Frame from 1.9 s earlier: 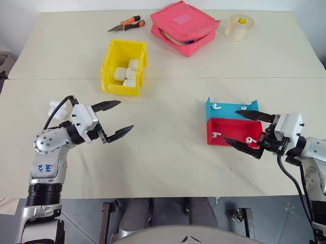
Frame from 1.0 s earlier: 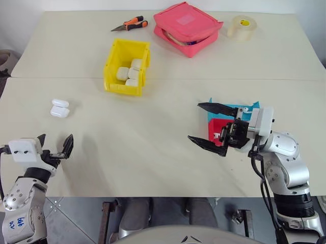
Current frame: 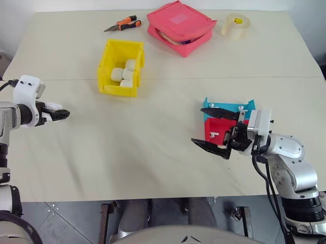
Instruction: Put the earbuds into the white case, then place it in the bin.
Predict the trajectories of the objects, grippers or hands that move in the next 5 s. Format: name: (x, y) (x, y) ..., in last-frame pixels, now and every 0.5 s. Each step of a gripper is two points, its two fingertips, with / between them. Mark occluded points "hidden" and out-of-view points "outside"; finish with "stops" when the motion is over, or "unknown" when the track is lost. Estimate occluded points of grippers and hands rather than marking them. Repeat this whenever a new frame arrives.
white earbud case: (54, 111) (55, 111) (64, 111) (99, 102) (168, 111) (187, 121) (198, 130) (202, 133) (205, 133) stops
white earbud: (214, 135) (214, 135) (214, 135) (216, 135) (217, 136) (218, 136) (221, 137) stops
white earbud: (242, 109) (242, 109) (243, 109) (245, 110) (247, 111) (247, 111) stops
white earbud: (213, 106) (213, 106) (214, 106) (216, 107) (217, 108) (218, 108) stops
red and blue tray: (232, 124) (232, 124) (233, 124) (234, 124) (236, 125) (236, 126) stops
left gripper: (62, 110)/(70, 113) (61, 114)/(70, 118) (68, 114)/(75, 118) (98, 102)/(111, 113) (165, 104)/(177, 126) (185, 111)/(193, 138) (196, 119)/(202, 146) (201, 121)/(206, 148) (203, 122)/(208, 149) stops
right gripper: (200, 110)/(191, 139) (200, 111)/(191, 140) (202, 112)/(191, 141) (212, 110)/(200, 137) (256, 124)/(237, 149) (268, 142)/(251, 166) (265, 135)/(256, 161) (260, 133)/(255, 154) (256, 134)/(254, 147) (253, 136)/(252, 149) (253, 139)/(253, 148)

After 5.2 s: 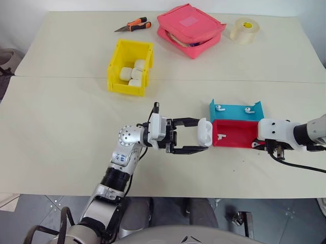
white earbud case: (205, 132) (202, 131) (196, 126) (195, 121) (194, 121) (194, 121) (194, 119) (191, 119) (187, 120) (187, 121) (188, 123)
white earbud: (256, 144) (248, 137) (230, 104) (206, 104) (200, 108) (198, 116) (200, 144) (194, 154) stops
left gripper: (204, 121)/(209, 148) (201, 120)/(206, 147) (195, 117)/(200, 142) (194, 113)/(199, 138) (193, 112)/(199, 137) (193, 112)/(198, 136) (193, 111)/(199, 135) (189, 110)/(196, 134) (185, 112)/(193, 134) (184, 113)/(192, 136) (186, 115)/(193, 138)
right gripper: (254, 141)/(253, 147) (247, 133)/(244, 140) (231, 99)/(224, 107) (207, 98)/(200, 106) (201, 102)/(195, 109) (199, 104)/(193, 114) (208, 100)/(198, 121) (239, 112)/(226, 136) (254, 129)/(244, 154) (238, 127)/(232, 151) (221, 125)/(219, 146)

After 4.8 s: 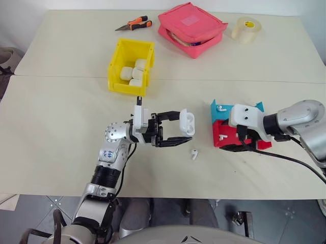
white earbud case: (187, 123) (189, 123) (189, 123) (189, 123) (189, 123) (189, 118) (188, 112) (188, 109) (189, 108) (190, 107) (188, 111)
white earbud: (223, 137) (221, 135) (221, 134) (221, 133) (221, 133) (223, 118) (212, 94) (196, 93) (195, 97) (196, 101) (192, 104)
left gripper: (185, 115)/(193, 138) (186, 115)/(194, 139) (187, 115)/(194, 139) (187, 114)/(195, 138) (187, 114)/(195, 138) (187, 110)/(195, 134) (186, 105)/(194, 128) (187, 103)/(194, 126) (188, 102)/(195, 125) (189, 102)/(196, 124) (186, 105)/(193, 128)
right gripper: (222, 124)/(219, 148) (220, 128)/(219, 142) (218, 129)/(217, 140) (218, 130)/(217, 137) (218, 131)/(217, 136) (222, 115)/(220, 122) (212, 90)/(207, 97) (197, 88)/(191, 94) (196, 92)/(190, 98) (198, 95)/(193, 102) (192, 100)/(189, 107)

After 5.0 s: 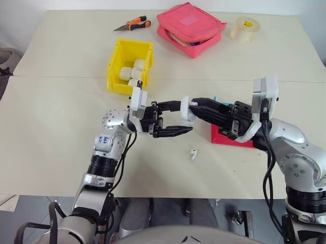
white earbud case: (188, 111) (185, 114) (181, 116) (181, 117) stops
white earbud: (192, 104) (188, 107) (185, 110) (184, 111) stops
white earbud: hidden hidden (252, 111) (250, 110) (250, 110) (251, 110) (256, 120) stops
white earbud: hidden hidden (223, 107) (221, 106) (221, 106) (222, 106) (226, 113) stops
red and blue tray: (239, 125) (240, 125) (240, 125) (239, 124) (239, 124) (240, 125) (242, 134) stops
left gripper: (186, 105)/(193, 128) (183, 107)/(190, 130) (180, 109)/(187, 132) (178, 109)/(186, 133) (179, 110)/(187, 132) stops
right gripper: (192, 100)/(189, 107) (223, 102)/(213, 117) (254, 105)/(237, 127) (274, 121)/(255, 144) (263, 95)/(248, 119) (251, 92)/(242, 115) (250, 105)/(245, 126) (261, 110)/(255, 131) (257, 115)/(254, 129) (256, 116)/(253, 127) (254, 118)/(253, 124)

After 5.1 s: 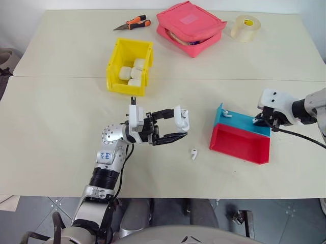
white earbud case: (182, 119) (185, 118) (188, 116) (188, 115) (187, 117) (182, 118) (177, 120) (179, 128) (172, 118) (150, 91) (128, 57)
white earbud: (184, 113) (188, 113) (192, 110) (192, 110) (191, 111) hidden hidden hidden hidden hidden hidden
white earbud: (256, 121) (232, 113) (203, 113) (196, 113) (192, 118) hidden hidden hidden hidden hidden hidden
left gripper: (180, 112)/(188, 133) (183, 111)/(191, 133) (187, 108)/(194, 132) (186, 108)/(193, 131) (185, 110)/(192, 132) (181, 110)/(186, 132) (177, 111)/(180, 133) (178, 117)/(180, 138) (169, 109)/(175, 130) (144, 85)/(157, 101) (119, 55)/(138, 63)
right gripper: (254, 118)/(253, 124) (233, 109)/(229, 115) (205, 109)/(199, 115) (198, 110)/(192, 115) (193, 115)/(187, 120) (189, 119)/(187, 125) (188, 124)/(187, 128) (174, 120)/(174, 123) (215, 119)/(208, 131) (235, 108)/(218, 128) (241, 105)/(220, 127)

